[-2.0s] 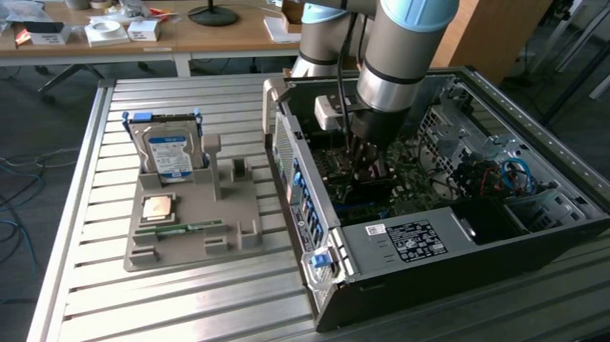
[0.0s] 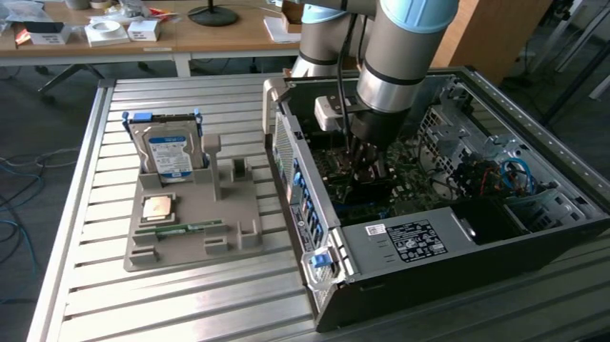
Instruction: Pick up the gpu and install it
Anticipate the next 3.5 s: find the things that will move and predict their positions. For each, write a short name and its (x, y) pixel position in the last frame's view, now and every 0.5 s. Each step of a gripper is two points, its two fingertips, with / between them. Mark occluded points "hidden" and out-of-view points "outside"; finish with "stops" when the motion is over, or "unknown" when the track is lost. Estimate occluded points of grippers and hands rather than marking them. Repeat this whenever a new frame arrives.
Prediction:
gripper: (355, 183)/(355, 183) (355, 181)/(355, 181) (357, 177)/(357, 177) (358, 172)/(359, 172) (360, 167)/(360, 167) stops

